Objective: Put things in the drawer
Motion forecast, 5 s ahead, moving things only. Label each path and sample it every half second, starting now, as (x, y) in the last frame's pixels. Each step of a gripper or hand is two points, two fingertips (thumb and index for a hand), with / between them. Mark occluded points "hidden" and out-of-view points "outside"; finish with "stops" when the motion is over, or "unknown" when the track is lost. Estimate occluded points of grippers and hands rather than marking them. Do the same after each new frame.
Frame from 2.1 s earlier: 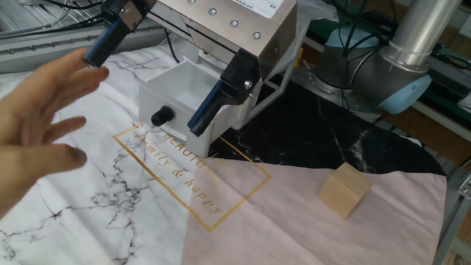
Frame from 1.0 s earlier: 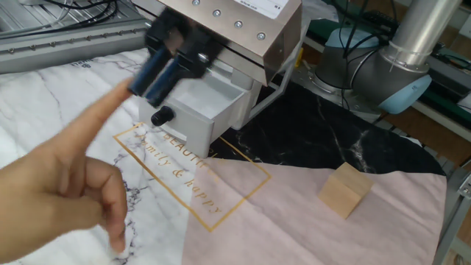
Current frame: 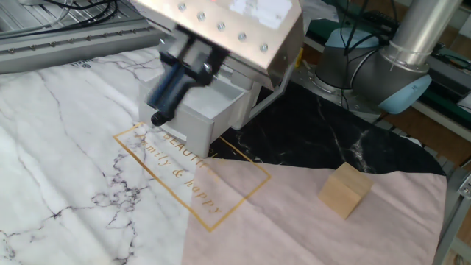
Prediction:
robot gripper: (153, 105)/(166, 116) (175, 116)/(192, 126) (165, 99)/(208, 124) (149, 91)/(207, 124) (146, 88)/(194, 118) (150, 89)/(179, 109) (163, 95)/(176, 104) (178, 97)/(189, 103) (197, 100)/(211, 108) (208, 97)/(236, 116) (232, 101)/(263, 122)
human hand: outside outside (0, 217)/(43, 180) (0, 206)/(34, 165) (0, 218)/(35, 178) (0, 240)/(41, 202) (0, 248)/(39, 214) (0, 262)/(38, 228) (0, 264)/(38, 238) outside outside

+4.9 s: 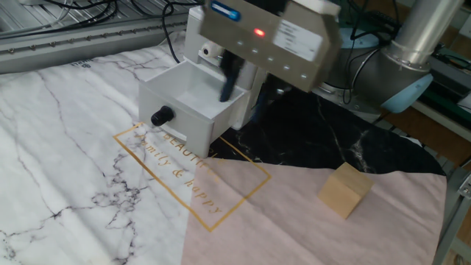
robot gripper: (224, 99)/(255, 121) (264, 107)/(295, 126) (283, 115)/(312, 134) (303, 119)/(334, 139) (308, 119)/(348, 145) (311, 115)/(343, 137) (322, 114)/(350, 131) (320, 110)/(362, 133) (319, 127)/(363, 155) (318, 148)/(364, 182) (316, 169)/(365, 209)

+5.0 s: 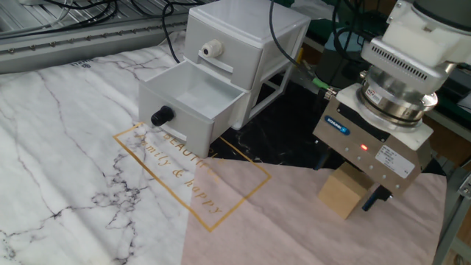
robot gripper: (316, 169)/(365, 209) (321, 173)/(361, 208) (327, 176)/(366, 207) (323, 178)/(364, 209) (316, 179)/(359, 211) (317, 182)/(366, 219) (319, 177)/(366, 215) (324, 173)/(369, 211) (322, 174)/(365, 211) (324, 174)/(366, 213) (319, 174)/(363, 213)

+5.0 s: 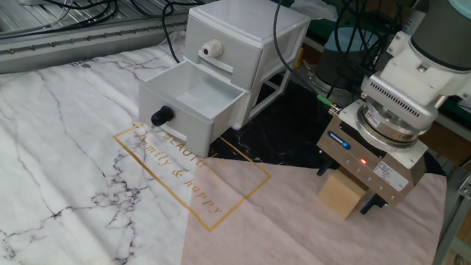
robot gripper: (319, 174)/(363, 213) (318, 172)/(362, 210) (319, 176)/(366, 213) (321, 173)/(367, 210) (323, 170)/(367, 207) (325, 166)/(367, 204) (323, 165)/(365, 204) (321, 164)/(362, 205) (325, 157)/(365, 197) (337, 148)/(380, 187) (342, 142)/(385, 182)

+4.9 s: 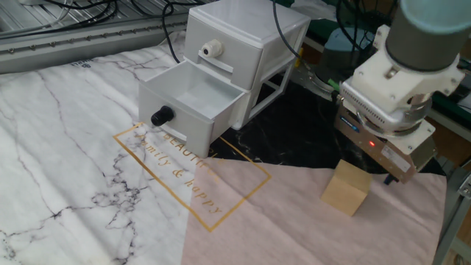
wooden cube: (347, 188) (347, 188) (347, 188) (344, 191) (319, 201) (312, 209) (316, 211) (316, 211) (316, 211) (316, 211) (319, 213)
robot gripper: (344, 143)/(386, 183) (337, 140)/(379, 178) (332, 138)/(374, 174) (325, 141)/(368, 176) (294, 159)/(342, 196) (268, 163)/(319, 204) (252, 154)/(306, 199) (282, 178)/(338, 213) (295, 193)/(350, 222) (294, 198)/(347, 225) (299, 201)/(353, 229)

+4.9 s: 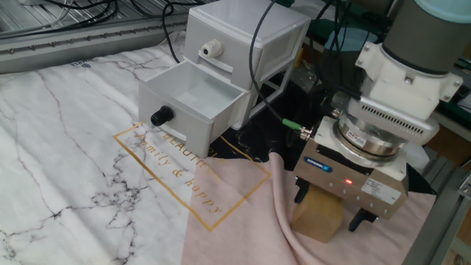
wooden cube: (318, 213) (326, 213) (333, 214) (339, 214) (339, 214) (339, 214) (339, 214) (339, 214) (339, 214) (338, 213) (337, 211)
robot gripper: (297, 202)/(351, 230) (306, 200)/(361, 227) (315, 199)/(370, 225) (322, 198)/(378, 223) (315, 200)/(370, 226) (312, 198)/(365, 229) (310, 194)/(359, 233) (309, 193)/(356, 234) (305, 197)/(352, 237) (305, 195)/(355, 234) (307, 190)/(360, 229)
human hand: outside outside outside outside outside outside outside outside (77, 247)/(82, 212) (160, 232)/(170, 192) (263, 215)/(278, 168)

